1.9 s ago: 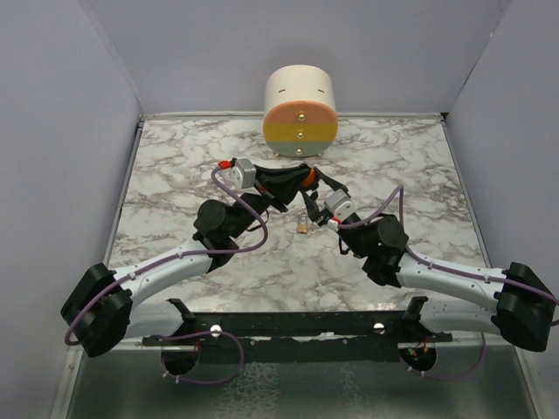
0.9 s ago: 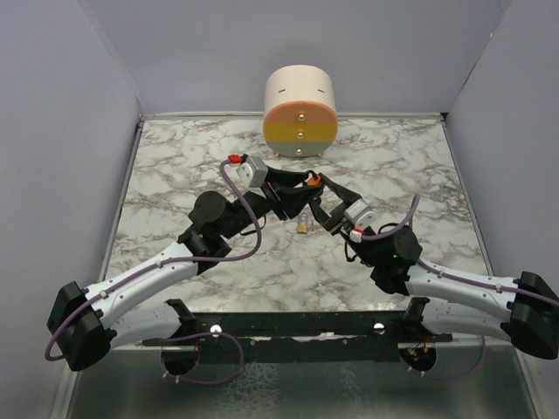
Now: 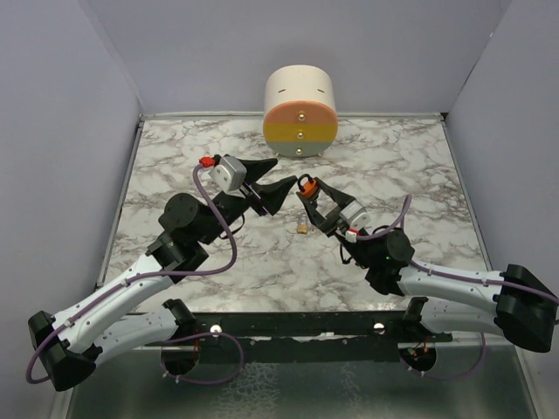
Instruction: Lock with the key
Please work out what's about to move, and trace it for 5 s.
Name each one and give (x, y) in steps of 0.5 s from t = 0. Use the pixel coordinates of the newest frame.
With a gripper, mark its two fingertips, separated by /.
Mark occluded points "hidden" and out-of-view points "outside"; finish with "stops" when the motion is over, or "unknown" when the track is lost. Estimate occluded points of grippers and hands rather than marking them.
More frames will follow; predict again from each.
robot's left gripper: (280, 160)/(296, 176) (284, 169)/(299, 184) (287, 168)/(301, 183) (295, 172)/(306, 184) (299, 174)/(306, 181) (306, 179)/(307, 180) (303, 177)/(309, 184) (301, 176)/(305, 181) (303, 176)/(307, 181) stops

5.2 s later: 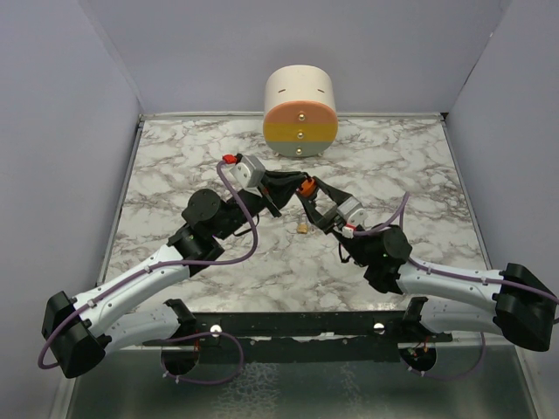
orange padlock: (307, 185) (306, 183) (305, 182) (304, 181) (302, 177) (300, 170) (300, 166) (300, 172) (302, 188) (302, 195) (276, 187)
black-headed keys: (313, 203) (312, 200) (311, 199) (310, 198) (309, 194) (308, 188) (309, 184) (307, 189) (307, 205) (307, 210) (282, 209)
robot's left gripper: (305, 176)/(306, 177) (304, 175)/(305, 175) (304, 173)/(304, 174) (304, 174)/(305, 175) (301, 170)/(301, 171) (302, 165)/(303, 166) (302, 163)/(302, 163) (297, 165)/(298, 165) (300, 177)/(300, 178) (301, 183)/(302, 184) (271, 173)/(271, 174)
robot's right gripper: (296, 189)/(310, 177) (295, 187)/(309, 175) (294, 183)/(308, 172) (294, 182)/(308, 170) (289, 177)/(304, 164) (288, 172)/(304, 159) (287, 167)/(303, 155) (284, 174)/(299, 162) (289, 190)/(304, 179) (290, 196)/(305, 186) (283, 232)/(301, 213)

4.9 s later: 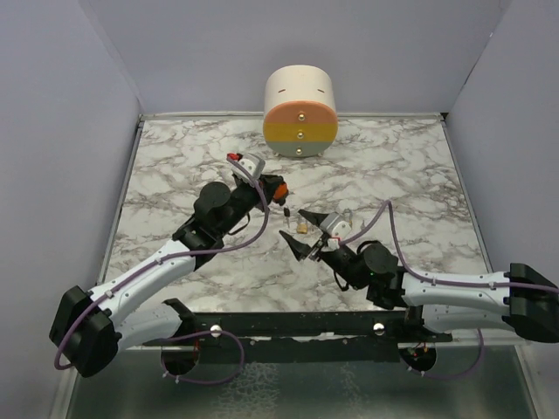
orange padlock: (279, 189) (264, 177) (265, 180) (265, 184) (275, 193) (277, 196) (273, 196) (270, 200) (266, 198) (263, 193) (239, 170)
black-headed keys: (286, 211) (268, 197) (266, 195) (271, 205) (279, 213) (278, 216) (274, 213) (278, 219) (275, 218) (276, 215) (282, 226)
robot's left gripper: (281, 177)/(282, 178) (265, 163)/(266, 164) (267, 167)/(267, 168) (274, 173)/(274, 174) (279, 182)/(279, 183) (278, 183)/(278, 184) (275, 179)/(275, 180) (264, 183)/(264, 183) (257, 182)/(257, 183) (254, 179)/(255, 180) (204, 152)/(205, 153)
robot's right gripper: (281, 227)/(299, 208) (300, 212)/(317, 197) (295, 201)/(303, 182) (298, 210)/(300, 191) (284, 216)/(284, 198) (279, 209)/(278, 207) (273, 212)/(273, 209) (276, 212)/(277, 210) (273, 213)/(273, 210) (274, 211)/(275, 209) (281, 234)/(282, 233)

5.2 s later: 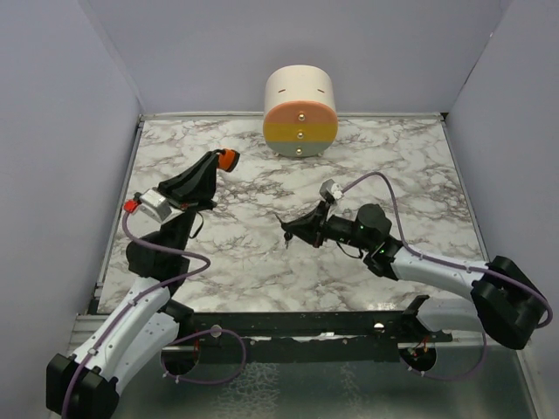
orange padlock: (227, 159) (239, 195) (249, 224) (251, 222) stops
black-headed keys: (286, 232) (287, 220) (285, 210) (272, 211) (267, 212) (267, 213) (268, 219) (271, 223) stops
robot's left gripper: (214, 152)/(215, 152) (248, 188)/(249, 188) (248, 211)/(248, 212) (250, 208)/(250, 208) (246, 209)/(252, 210) (243, 204)/(250, 205) (240, 193)/(246, 194) (234, 191)/(242, 193) (213, 184)/(240, 186) (206, 187)/(234, 185) (182, 188)/(212, 182)
robot's right gripper: (285, 226)/(286, 224) (296, 205)/(298, 203) (283, 208)/(284, 206) (270, 209)/(271, 208) (265, 213)/(267, 212) (266, 211)/(268, 210) (268, 219)/(269, 218) (267, 224)/(273, 220) (265, 196)/(273, 190) (306, 155)/(317, 150) (415, 161)/(425, 165)

